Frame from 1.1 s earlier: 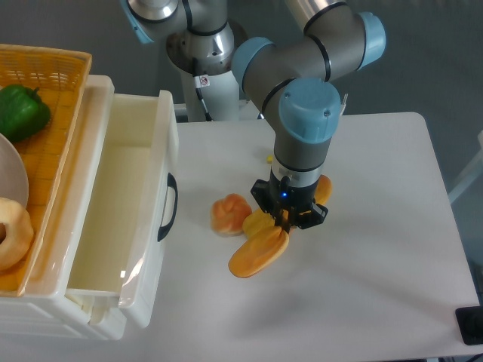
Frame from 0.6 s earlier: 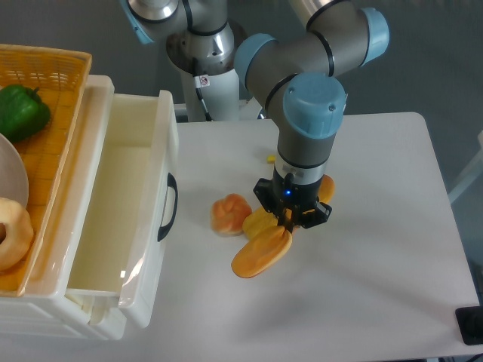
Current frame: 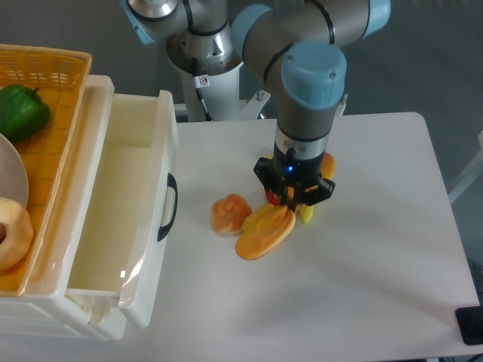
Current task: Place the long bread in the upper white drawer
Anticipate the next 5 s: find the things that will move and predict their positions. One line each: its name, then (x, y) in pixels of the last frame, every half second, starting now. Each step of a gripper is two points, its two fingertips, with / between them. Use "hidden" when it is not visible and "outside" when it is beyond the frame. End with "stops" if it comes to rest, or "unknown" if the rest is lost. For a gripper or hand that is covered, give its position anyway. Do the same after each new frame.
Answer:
long bread: (287, 207) (277, 190) (245, 182) (206, 176) (176, 171) (151, 165) (129, 163) (115, 169) (115, 172) (114, 174) (113, 176)
gripper: (290, 207)/(290, 207) (282, 189)/(282, 189) (249, 184)/(249, 184) (208, 169)/(208, 169) (183, 169)/(183, 169) (161, 157)/(161, 157) (128, 163)/(128, 163) (131, 167)/(113, 166) (136, 167)/(109, 166) (138, 170)/(106, 169) (137, 173)/(102, 171)

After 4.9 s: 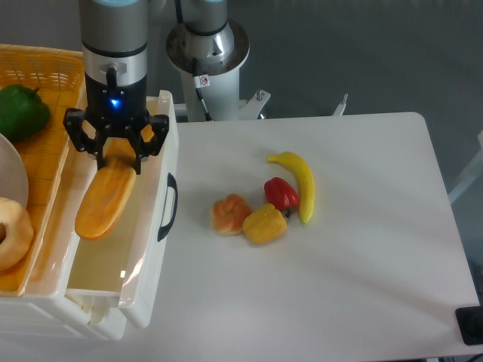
long bread: (113, 176) (111, 176) (112, 179) (117, 182) (118, 183) (118, 192) (115, 227) stops
gripper: (138, 173)/(104, 172) (136, 173)/(97, 171) (137, 173)/(99, 171) (141, 178)/(105, 176) (140, 175)/(109, 174) (145, 177)/(109, 176) (159, 170)/(110, 171) (183, 170)/(128, 173) (225, 185)/(172, 191) (239, 195)/(185, 198) (252, 194)/(200, 197)

